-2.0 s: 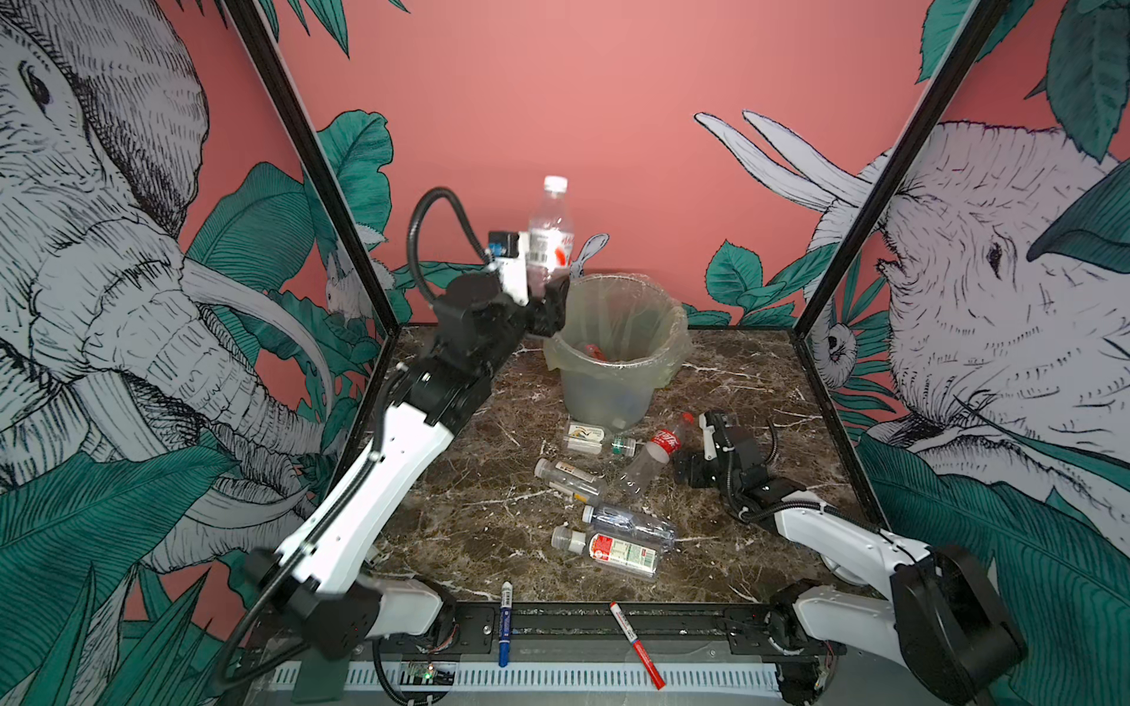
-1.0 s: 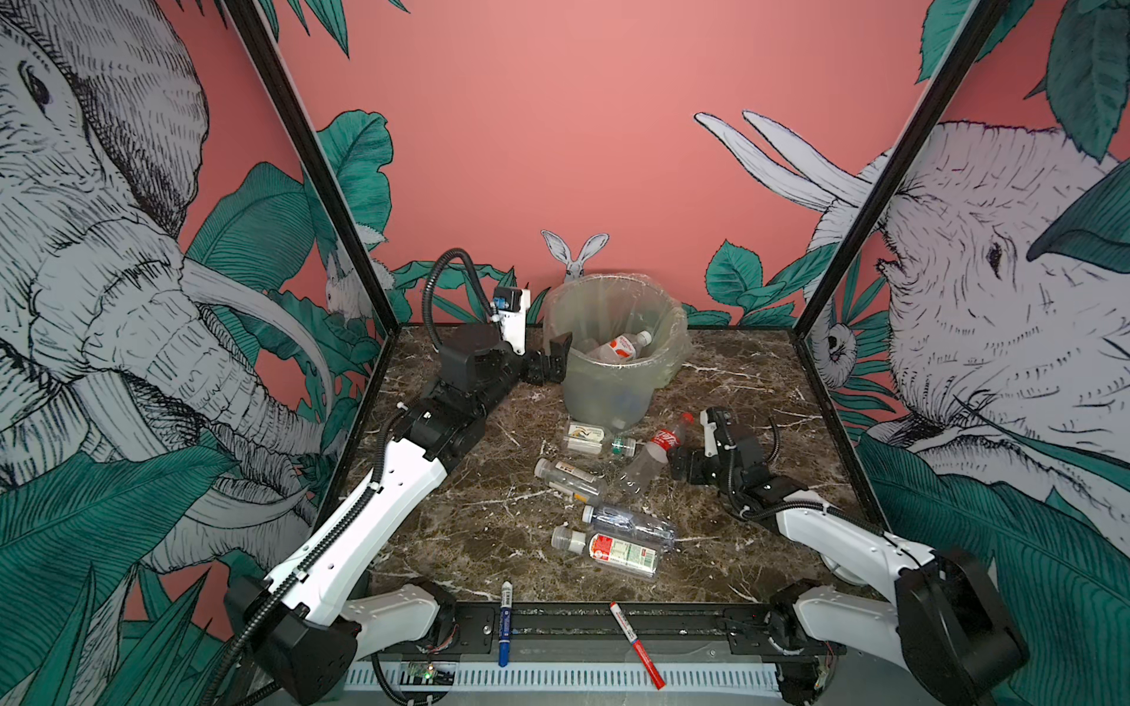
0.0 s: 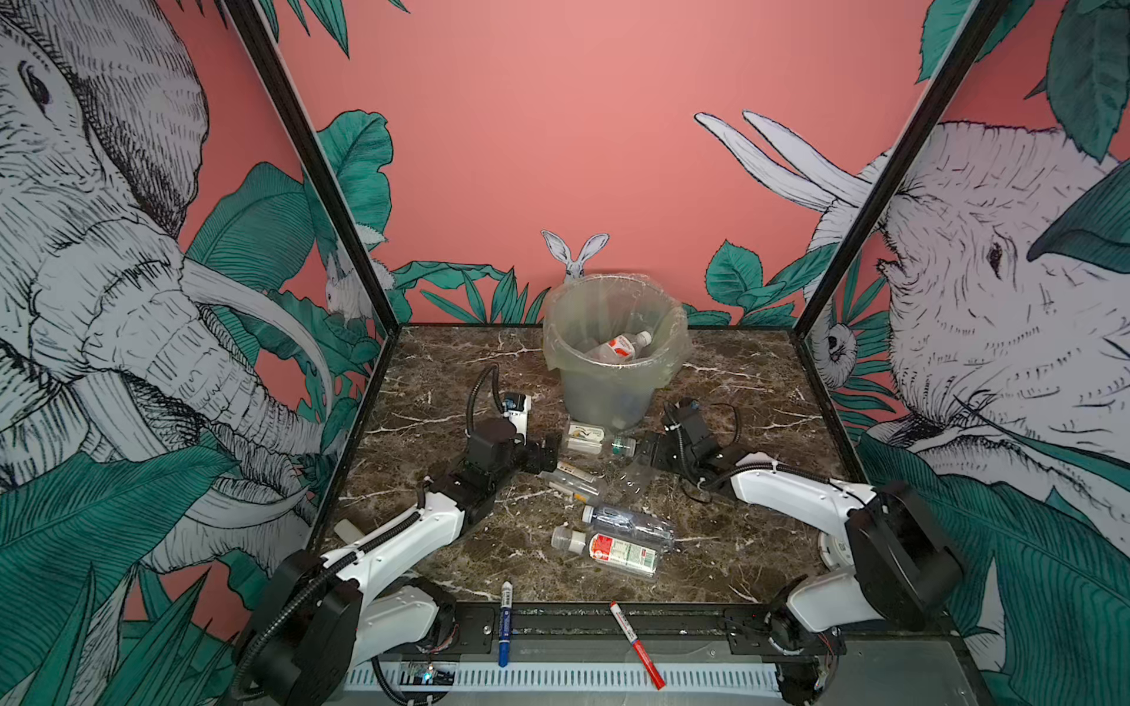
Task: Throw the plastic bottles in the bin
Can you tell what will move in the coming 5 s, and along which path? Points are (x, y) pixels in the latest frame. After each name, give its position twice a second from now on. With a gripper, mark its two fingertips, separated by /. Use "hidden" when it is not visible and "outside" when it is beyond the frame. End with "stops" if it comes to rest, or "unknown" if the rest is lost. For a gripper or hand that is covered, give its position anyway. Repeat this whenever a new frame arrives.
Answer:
red-capped cola bottle: (650, 461) (656, 459) (668, 461) (669, 461) (669, 461) (673, 462) (688, 468) (704, 452) (717, 399) (645, 274) (618, 328)
right gripper: (637, 439)/(637, 462) (651, 438)/(652, 464) (655, 439)/(665, 463) (658, 436)/(670, 458) (659, 436)/(673, 457) (662, 443)/(678, 461) (674, 455)/(688, 474) (688, 447)/(700, 471) (699, 404)/(710, 434) (644, 242)/(647, 276) (669, 328)/(669, 358)

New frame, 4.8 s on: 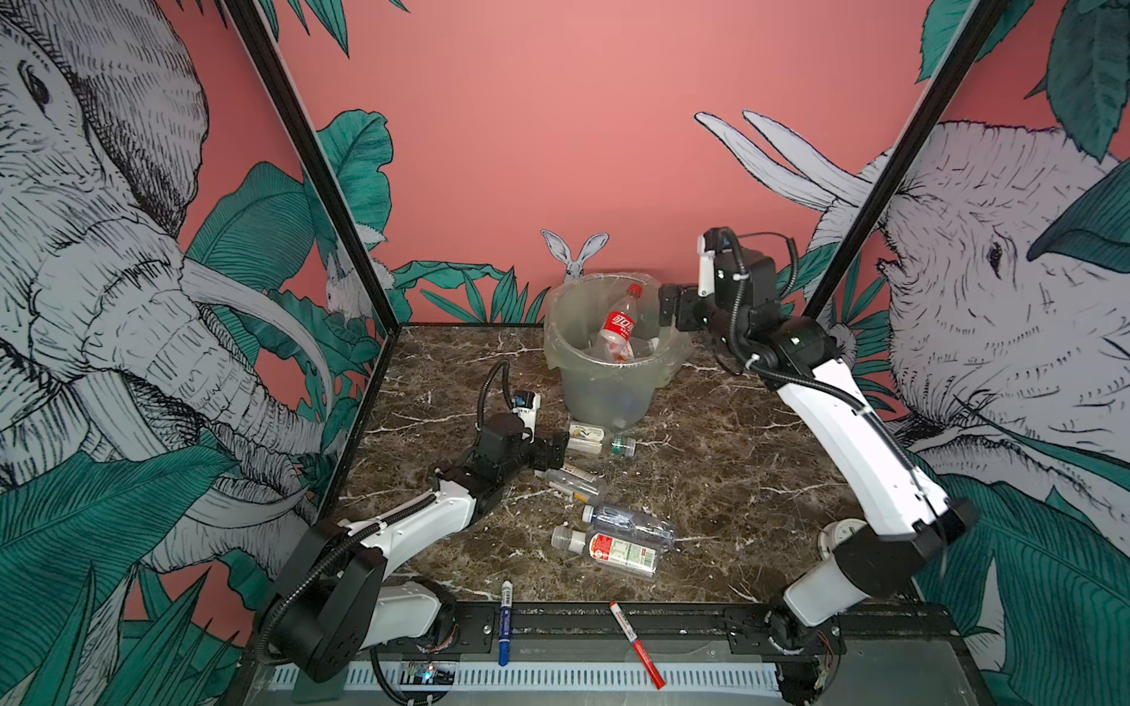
square bottle with red and green label: (607, 551) (607, 551) (607, 551) (607, 551) (607, 551) (607, 551) (607, 551) (604, 549) (602, 544) (603, 526) (639, 492)
left gripper: (570, 432)/(561, 462) (569, 434)/(561, 464) (567, 438)/(560, 467) (563, 448)/(555, 478) stops
right gripper: (660, 288)/(660, 319) (685, 409)/(685, 436) (661, 468)/(670, 496) (624, 516)/(639, 544) (599, 543)/(614, 569) (589, 546)/(602, 574) (587, 542)/(598, 573) (586, 536)/(591, 568) (587, 534)/(592, 566) (601, 529)/(607, 562) (638, 515)/(655, 551)

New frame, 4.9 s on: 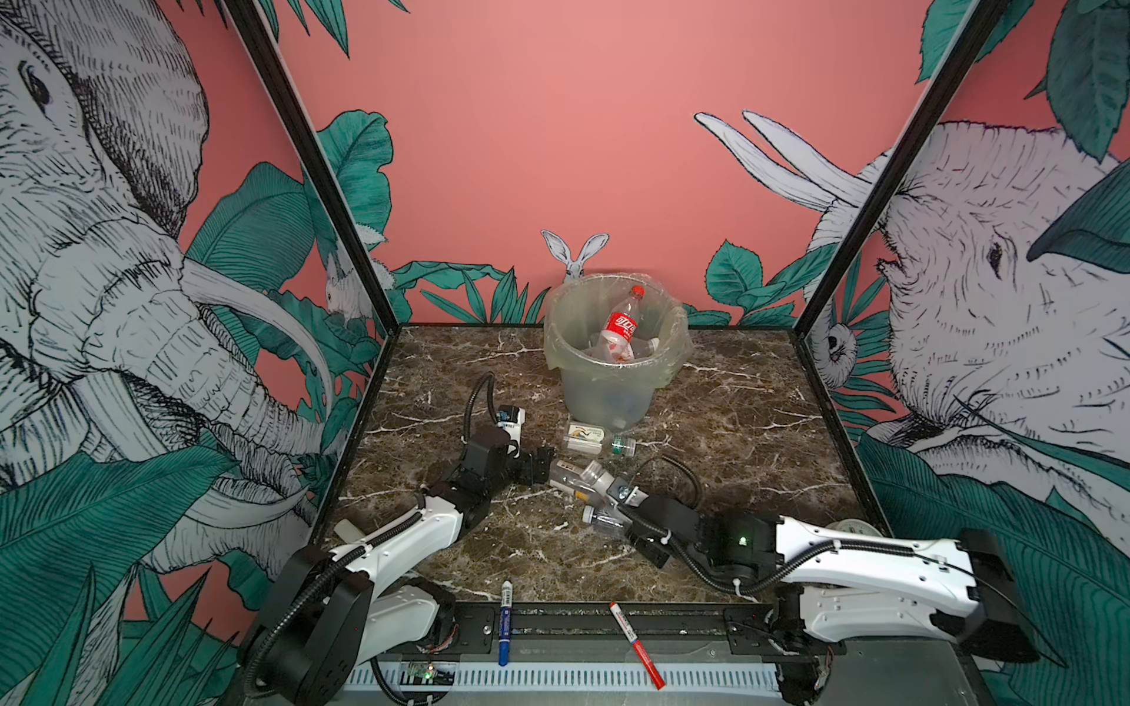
square bottle with red and green label: (630, 499) (673, 462) (650, 272) (605, 304) (579, 325) stops
right gripper: (630, 521)/(648, 556) (671, 491)/(685, 531) (628, 294)/(638, 331) (645, 304)/(653, 341) (659, 341)/(666, 376) (667, 412)/(673, 443) (665, 459)/(673, 489) (643, 498)/(658, 527) (620, 524)/(638, 548) (614, 530)/(630, 553) (608, 531)/(624, 556)

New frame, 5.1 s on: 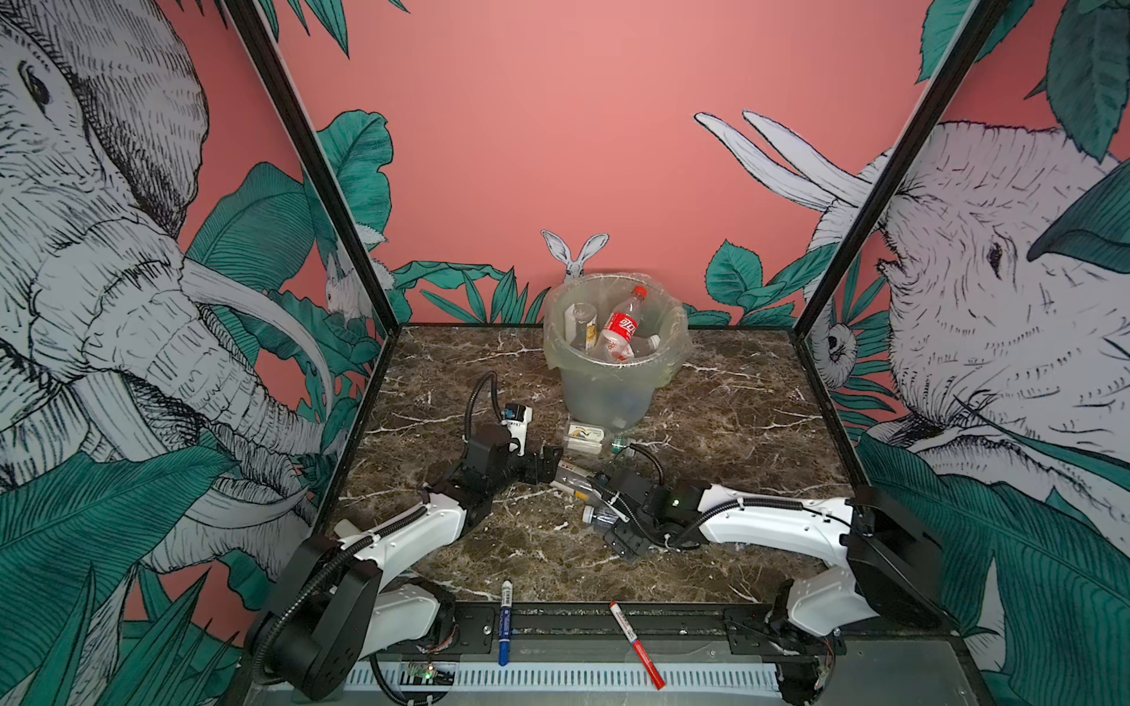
clear bluish bottle: (630, 526) (630, 528) (629, 531) (644, 516) (671, 462) (648, 330) (644, 344) stops
small bottle with yellow label: (570, 480) (570, 480) (570, 481) (569, 485) (564, 494) stops
left gripper: (563, 450)/(554, 477) (561, 450)/(554, 477) (561, 450)/(553, 477) (561, 450)/(553, 477) (562, 450)/(553, 477) (563, 452)/(554, 478) (560, 447)/(551, 473) (555, 445)/(548, 473) (561, 452)/(556, 482) (559, 466)/(557, 494) (548, 480)/(548, 510)
right gripper: (607, 531)/(623, 556) (611, 528)/(623, 554) (618, 528)/(630, 557) (642, 527)/(659, 559) (666, 470)/(679, 504) (625, 268)/(629, 307) (641, 309)/(644, 342) (669, 365)/(672, 394) (678, 424)/(680, 450) (650, 425)/(657, 451) (593, 463)/(608, 488)

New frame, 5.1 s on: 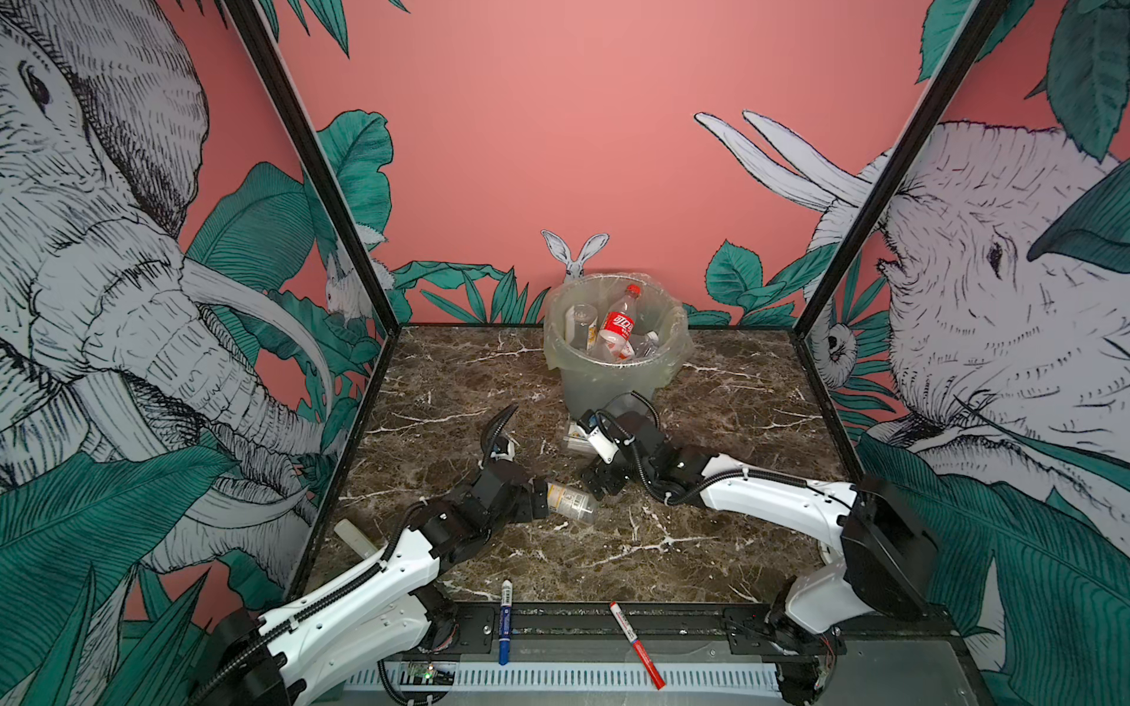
small bottle with yellow label: (563, 499) (560, 500) (560, 498) (560, 498) (561, 498) (590, 490) (631, 464) (639, 332) (632, 316) (628, 347) (630, 351)
left gripper: (546, 482)/(546, 512) (524, 486)/(526, 515) (512, 491)/(516, 519) (517, 492)/(519, 521) (523, 489)/(524, 519) (538, 489)/(532, 516) (550, 481)/(539, 510) (557, 478)/(545, 506) (557, 477)/(546, 506) (561, 473)/(551, 502) (572, 464)/(563, 491)
right gripper: (583, 471)/(599, 496) (562, 490)/(579, 512) (546, 501)/(563, 522) (547, 501)/(565, 522) (553, 501)/(570, 522) (585, 501)/(603, 527) (628, 484)/(644, 517) (620, 345)/(631, 387) (637, 316)/(641, 354) (676, 358)/(675, 389) (678, 427)/(680, 455)

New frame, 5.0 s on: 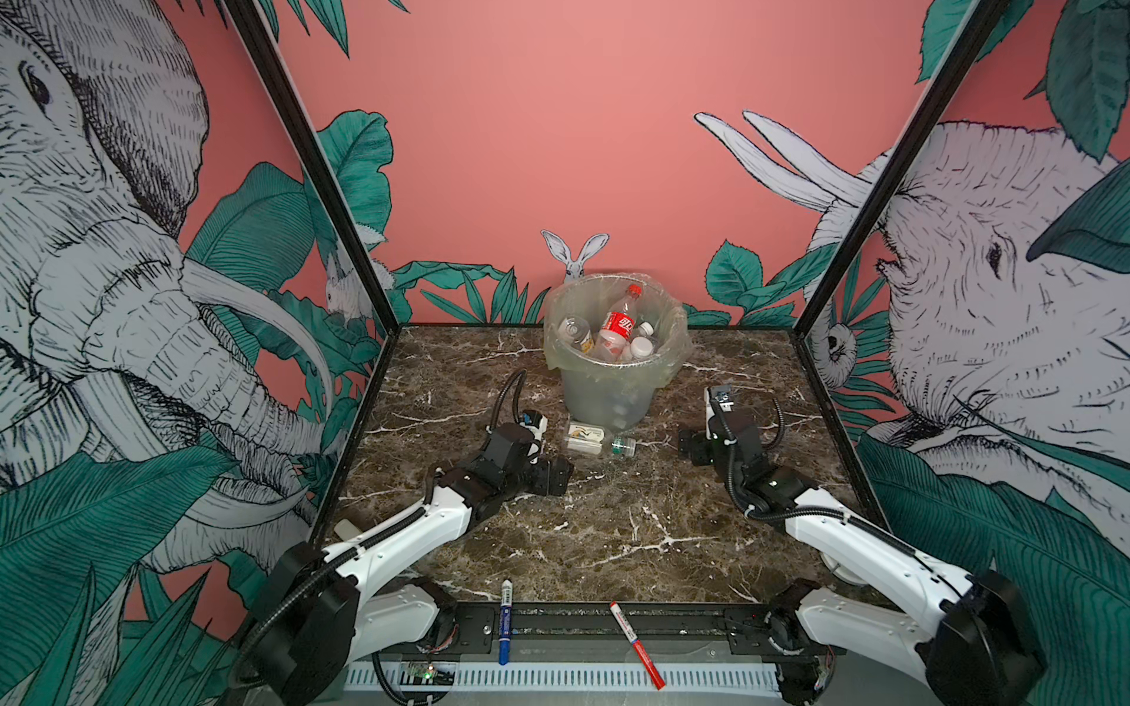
green-necked bottle with cream label: (597, 441) (597, 441) (599, 443) (612, 448) (617, 450) (618, 450) (618, 450) (616, 450) (609, 450) (585, 453) (565, 452)
left gripper: (572, 464)/(563, 491) (590, 434)/(584, 461) (599, 429)/(588, 455) (617, 465)/(603, 491) (631, 479)/(613, 505) (629, 464)/(613, 493) (630, 455)/(615, 486) (626, 450)/(613, 482) (609, 456)/(599, 488) (580, 472)/(569, 508) (558, 478)/(549, 515)

